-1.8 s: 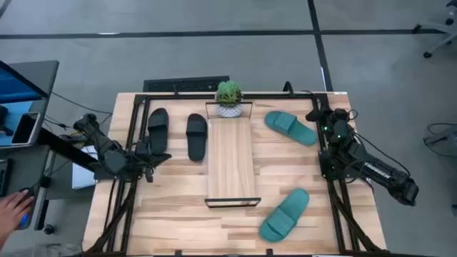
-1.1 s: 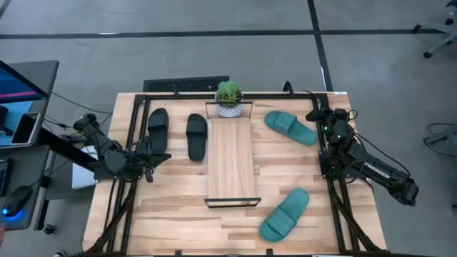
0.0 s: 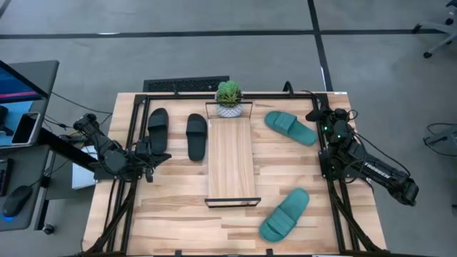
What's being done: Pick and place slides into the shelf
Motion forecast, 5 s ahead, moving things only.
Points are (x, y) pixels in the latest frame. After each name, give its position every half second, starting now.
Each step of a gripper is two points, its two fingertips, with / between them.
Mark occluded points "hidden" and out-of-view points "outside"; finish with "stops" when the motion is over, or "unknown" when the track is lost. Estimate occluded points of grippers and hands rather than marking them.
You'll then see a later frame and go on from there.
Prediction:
robot's right gripper: (322, 102)/(322, 102) (322, 102)/(322, 102) (322, 102)/(322, 102) (323, 101)/(323, 101) (318, 102)/(318, 102) (297, 113)/(297, 113) (291, 118)/(293, 117) (296, 125)/(298, 124) (294, 127)/(296, 126) (293, 123)/(295, 122) (289, 129)/(292, 129)

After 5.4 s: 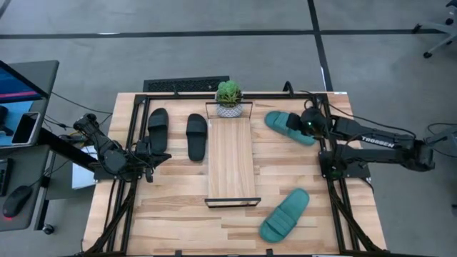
green slide sandal: (291, 128) (291, 128) (291, 128) (291, 127) (292, 127) (295, 126) (296, 124) (291, 123) (283, 122) (268, 123) (253, 124)
robot's right gripper: (289, 123)/(295, 126) (286, 125)/(292, 128) (282, 124)/(289, 127) (284, 124)/(288, 125) (287, 124)/(287, 125) (288, 123)/(288, 123) (289, 120)/(289, 120) (285, 120)/(285, 120) (278, 120)/(278, 120) (262, 125)/(262, 125) (248, 122)/(248, 122)

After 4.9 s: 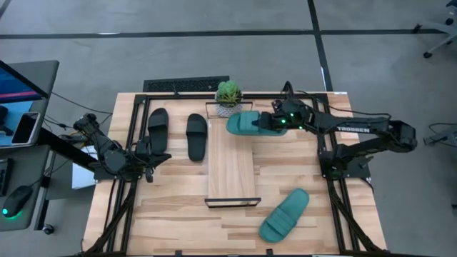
green slide sandal: (257, 124) (240, 124) (231, 125) stops
robot's right gripper: (252, 123)/(252, 123) (235, 122)/(235, 122) (226, 124)/(226, 124) (225, 123)/(225, 123) (224, 124)/(224, 124) (225, 123)/(225, 123) (225, 123)/(226, 123) (224, 123)/(225, 123) (225, 123)/(226, 124) (224, 127)/(226, 128) (222, 127)/(226, 128)

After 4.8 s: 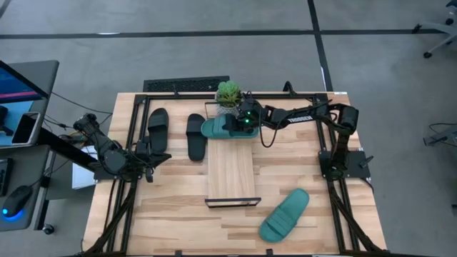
robot's right gripper: (223, 127)/(226, 128) (222, 127)/(226, 128) (223, 127)/(227, 127) (230, 122)/(235, 121) (242, 109)/(247, 107) (263, 108)/(266, 103) (286, 115)/(287, 109) (291, 125)/(292, 118) (308, 151)/(305, 145) (328, 164)/(323, 158) (334, 166)/(329, 160)

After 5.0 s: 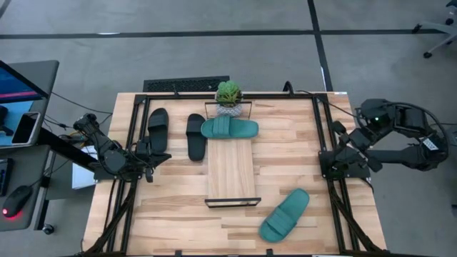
robot's right gripper: (334, 166)/(329, 160) (332, 167)/(328, 162) (323, 172)/(320, 168) (319, 175)/(317, 171) (312, 176)/(311, 173) (314, 183)/(312, 180) (309, 192)/(307, 188) (299, 196)/(298, 192) (295, 208)/(293, 203) (293, 220)/(292, 215) (292, 222)/(291, 217)

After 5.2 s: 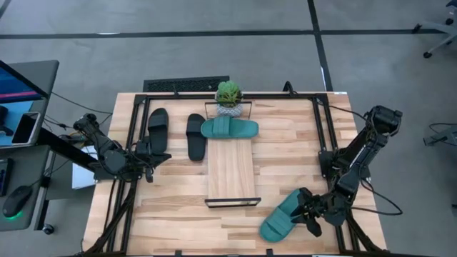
green slide sandal: (284, 216) (284, 216) (284, 216) (284, 216) (284, 214) (285, 212) (286, 208) (292, 198) (294, 176) (275, 153) (263, 148)
robot's right gripper: (291, 222)/(291, 217) (292, 223)/(291, 218) (291, 221)/(291, 215) (291, 222)/(290, 217) (288, 227)/(287, 222) (284, 225)/(284, 225) (285, 220)/(285, 220) (290, 210)/(290, 210) (290, 185)/(290, 185) (271, 154)/(271, 154) (247, 147)/(247, 147)

